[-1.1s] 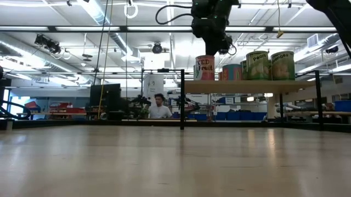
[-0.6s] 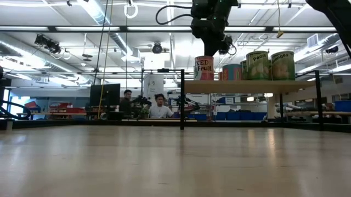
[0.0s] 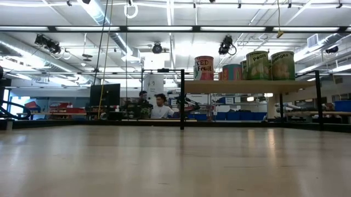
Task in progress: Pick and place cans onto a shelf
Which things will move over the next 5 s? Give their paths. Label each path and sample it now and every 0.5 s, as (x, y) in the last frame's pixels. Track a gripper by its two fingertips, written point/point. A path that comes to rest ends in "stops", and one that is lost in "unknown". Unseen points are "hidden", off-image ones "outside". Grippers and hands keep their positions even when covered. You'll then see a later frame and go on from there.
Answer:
robot's left gripper: outside outside outside outside outside outside (62, 8)/(61, 7) (68, 27)/(67, 26) (69, 30)/(67, 29) stops
robot's right gripper: outside outside outside outside outside (289, 20)/(288, 21) stops

